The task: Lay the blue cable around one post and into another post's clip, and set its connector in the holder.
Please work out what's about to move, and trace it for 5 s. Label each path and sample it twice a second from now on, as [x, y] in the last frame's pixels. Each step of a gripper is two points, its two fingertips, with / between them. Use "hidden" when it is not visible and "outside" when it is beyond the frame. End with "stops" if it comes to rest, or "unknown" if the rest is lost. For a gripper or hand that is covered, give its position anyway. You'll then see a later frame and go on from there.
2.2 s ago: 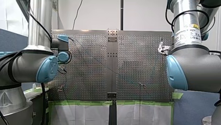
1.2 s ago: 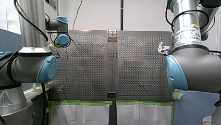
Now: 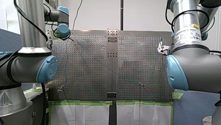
left gripper: [62, 33]/[68, 37] [61, 36]/[68, 38] [61, 38]/[67, 39] [61, 38]/[67, 39] [61, 38]/[67, 39] [68, 43]/[73, 47] [75, 49]/[78, 55] [82, 57]/[83, 65] [89, 66]/[89, 74] [94, 70]/[94, 78] [98, 73]/[98, 81]

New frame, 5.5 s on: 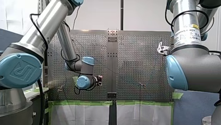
left gripper: [102, 77]/[101, 85] [97, 72]/[99, 81] [97, 71]/[99, 79] [97, 71]/[99, 79] [97, 71]/[99, 79] [97, 71]/[99, 79] [97, 71]/[99, 80] [96, 72]/[98, 80] stops
right gripper: [164, 52]/[165, 55] [164, 52]/[165, 55] [164, 52]/[165, 55] [165, 51]/[165, 56] [165, 50]/[165, 56] [166, 50]/[166, 57] [167, 50]/[167, 57] [168, 50]/[168, 57] [169, 50]/[169, 57] [169, 52]/[170, 60] [169, 55]/[169, 63]

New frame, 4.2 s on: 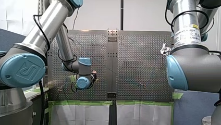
left gripper: [95, 72]/[97, 80] [95, 72]/[97, 80] [94, 72]/[97, 80] [94, 72]/[97, 81] [94, 72]/[97, 81] [94, 72]/[97, 81] [93, 73]/[96, 81] [92, 74]/[95, 81] [91, 74]/[94, 81] stops
right gripper: [169, 50]/[170, 58] [170, 54]/[170, 61] [168, 56]/[169, 64] [163, 59]/[163, 66] [155, 61]/[156, 68] [148, 63]/[148, 70] [141, 66]/[142, 73] [135, 69]/[135, 76] [129, 72]/[129, 79] [130, 75]/[131, 83] [131, 77]/[131, 84]

